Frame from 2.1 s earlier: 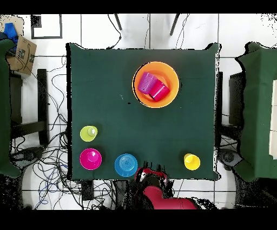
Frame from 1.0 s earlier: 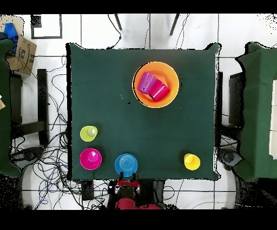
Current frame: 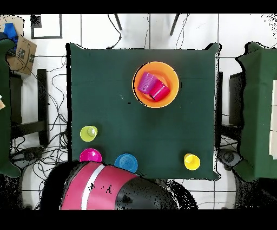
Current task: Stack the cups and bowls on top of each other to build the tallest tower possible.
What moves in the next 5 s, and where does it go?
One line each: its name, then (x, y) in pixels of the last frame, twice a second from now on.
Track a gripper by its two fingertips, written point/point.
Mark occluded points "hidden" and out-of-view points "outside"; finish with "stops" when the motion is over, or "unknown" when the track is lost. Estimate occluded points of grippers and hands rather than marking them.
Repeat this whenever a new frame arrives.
translucent blue cup: (126, 165) (126, 165) (126, 165) (126, 165) (127, 164) (128, 160) (129, 158) (133, 154) (138, 153) (135, 151) (136, 144)
gripper: (128, 177)/(136, 178) (129, 173)/(137, 174) (132, 166)/(140, 167) (135, 162)/(143, 163) (135, 161)/(142, 162) (138, 162)/(138, 162) (139, 160)/(139, 160) (142, 157)/(142, 157) (150, 158)/(150, 158) (146, 155)/(146, 155) (150, 149)/(150, 149)

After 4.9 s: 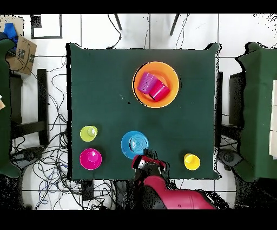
translucent blue cup: (135, 145) (140, 137) (140, 119) (139, 105) (140, 97) (145, 92) (149, 90) (151, 85) (153, 80) (157, 74) (161, 72)
gripper: (149, 150)/(149, 150) (154, 141)/(154, 141) (155, 122)/(155, 122) (155, 107)/(155, 107) (157, 100)/(157, 100) (162, 95)/(162, 95) (165, 95)/(165, 95) (166, 89)/(166, 89) (167, 84)/(167, 84) (167, 74)/(174, 79) (168, 72)/(175, 77)

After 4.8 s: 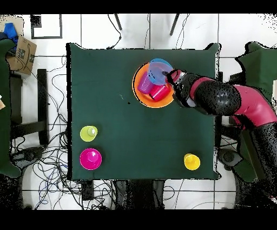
gripper: (168, 72)/(175, 77) (168, 72)/(175, 77) (167, 75)/(175, 79) (155, 83)/(165, 86) (145, 87)/(155, 88) (142, 95)/(152, 96) (129, 111)/(138, 112) (136, 125)/(145, 126) (134, 131)/(143, 133) (123, 137)/(132, 139) (123, 142)/(132, 144)

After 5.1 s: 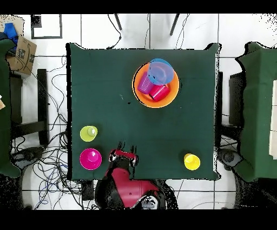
magenta cup: (91, 159) (91, 159) (91, 159) (91, 159) (91, 159) (91, 159) (92, 160) (97, 162) (100, 162) stops
gripper: (123, 142)/(132, 145) (116, 144)/(124, 147) (107, 147)/(115, 150) (104, 148)/(112, 151) (105, 149)/(113, 152) (96, 155)/(104, 158) (96, 164)/(104, 166) (105, 159)/(112, 162) (106, 158)/(113, 160) (106, 156)/(114, 158) (106, 148)/(113, 152)

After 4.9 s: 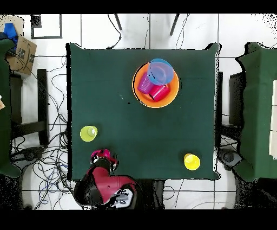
magenta cup: (100, 160) (100, 160) hidden (100, 160) (100, 160) (100, 160) (100, 160) (100, 159) (100, 156) (101, 151) (101, 149)
gripper: (106, 148)/(113, 152) (110, 137)/(118, 141) (102, 138)/(111, 141) (99, 141)/(107, 144) (100, 144)/(108, 147) (99, 149)/(107, 151) (95, 153)/(103, 155) (94, 151)/(102, 153) (96, 142)/(104, 144) (94, 137)/(102, 138) (95, 137)/(101, 138)

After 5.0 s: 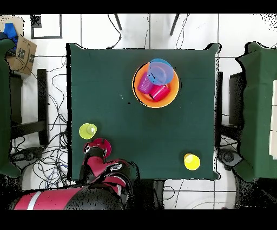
magenta cup: (101, 149) (101, 149) (99, 152) (96, 150) (94, 148) (94, 148) (94, 148) (94, 148) (94, 148) (94, 148) (97, 149)
gripper: (95, 137)/(101, 138) (95, 137)/(102, 138) (107, 138)/(107, 138) (127, 143)/(127, 143) (131, 140)/(131, 140) (112, 136)/(115, 137) (98, 132)/(107, 135) (97, 139)/(105, 142) (100, 145)/(108, 147) (103, 146)/(111, 148) (105, 146)/(112, 148)

